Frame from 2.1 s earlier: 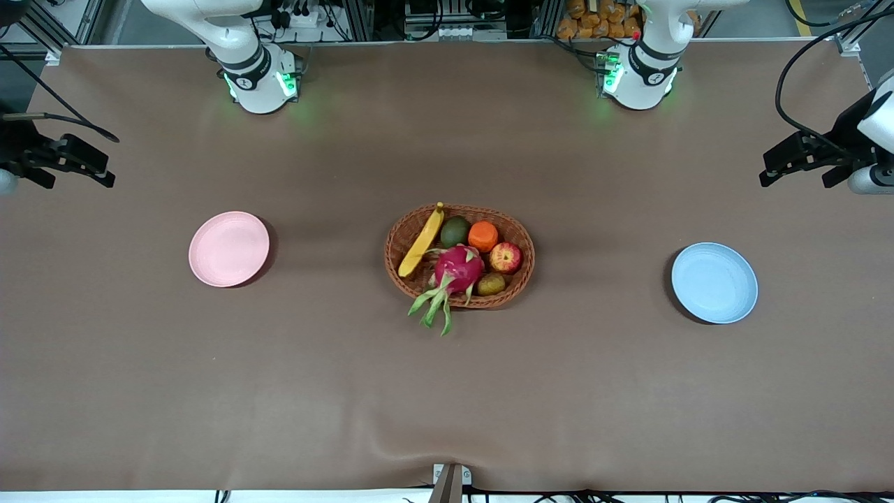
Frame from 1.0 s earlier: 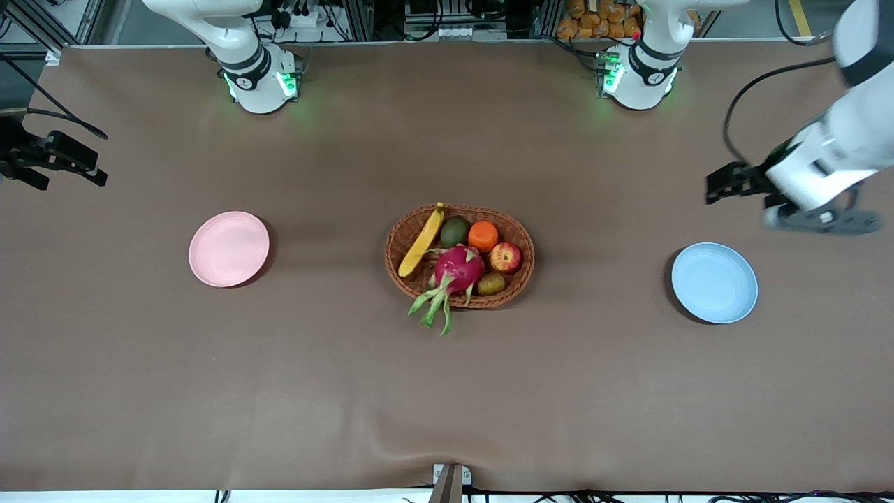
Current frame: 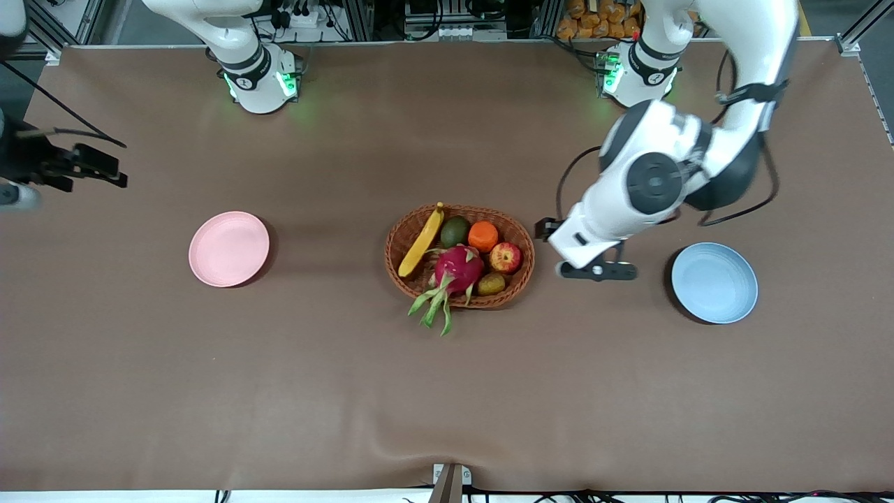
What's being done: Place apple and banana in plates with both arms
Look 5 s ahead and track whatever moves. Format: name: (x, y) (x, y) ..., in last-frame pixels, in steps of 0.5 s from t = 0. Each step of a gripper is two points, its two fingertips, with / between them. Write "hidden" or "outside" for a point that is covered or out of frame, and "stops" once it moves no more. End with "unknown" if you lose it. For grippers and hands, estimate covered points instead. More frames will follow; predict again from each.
red apple: (506, 257) (506, 257) (506, 257) hidden hidden hidden hidden hidden hidden hidden (693, 295)
robot's left gripper: (547, 238)/(592, 240) (514, 261)/(554, 258) (488, 254)/(526, 249) (489, 257)/(526, 252) (485, 256)/(521, 252) (486, 257)/(522, 254) (489, 258)/(518, 255) (492, 258)/(521, 254) (539, 271)/(571, 269) (615, 287)/(647, 288) (671, 288)/(703, 293)
robot's right gripper: (74, 186)/(124, 182) (117, 191)/(166, 188) (183, 187)/(232, 190) (247, 204)/(293, 211) (271, 199)/(316, 210) (264, 213)/(307, 226) (270, 234)/(312, 248) (332, 214)/(372, 231) (391, 202)/(426, 220) (427, 196)/(459, 213) (434, 204)/(452, 213)

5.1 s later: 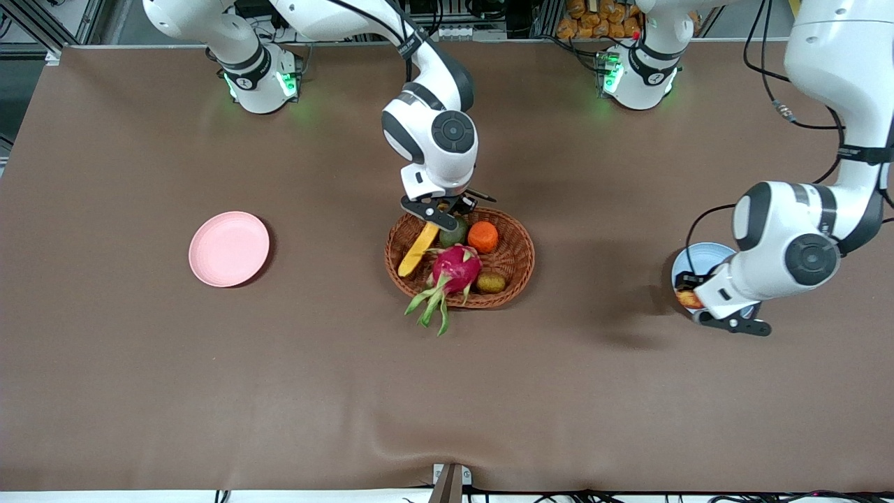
red apple: (693, 295) (705, 287) (715, 282) stops
yellow banana: (422, 242) (422, 242) (422, 242) (423, 242) (394, 238) (330, 245) (284, 249) (251, 250) (221, 250) (225, 251) (229, 251)
robot's left gripper: (683, 289)/(714, 294) (700, 280)/(729, 287) (708, 275)/(736, 282) (701, 272)/(738, 282) (697, 273)/(738, 284) (695, 264)/(744, 272) (708, 265)/(760, 273) (714, 259)/(768, 267) (723, 250)/(780, 254) (748, 237)/(805, 239) (769, 217)/(828, 220)
robot's right gripper: (436, 204)/(451, 211) (435, 202)/(446, 208) (435, 204)/(443, 209) (439, 206)/(444, 209) (420, 196)/(426, 200) (354, 201)/(360, 205) (280, 203)/(286, 206) (246, 196)/(252, 199) (231, 205)/(238, 208) (233, 209)/(239, 212) (238, 213)/(244, 215)

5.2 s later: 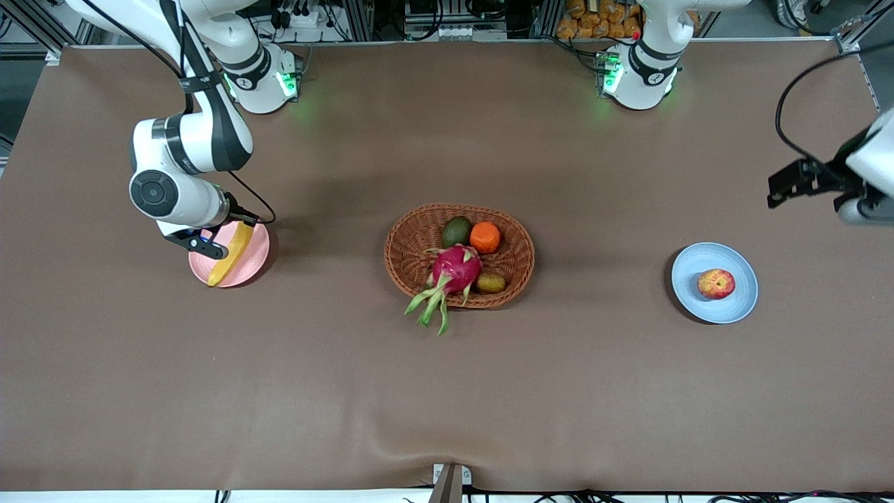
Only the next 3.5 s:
robot's left gripper: (770, 201)/(832, 204) (776, 170)/(837, 171) (769, 162)/(829, 163) (770, 160)/(830, 161) (769, 161)/(829, 162) stops
robot's right gripper: (239, 212)/(245, 215) (231, 208)/(251, 216) (210, 201)/(242, 215) (185, 204)/(227, 219) (127, 207)/(171, 216) (103, 198)/(152, 206) (74, 196)/(129, 200) (45, 168)/(97, 173)

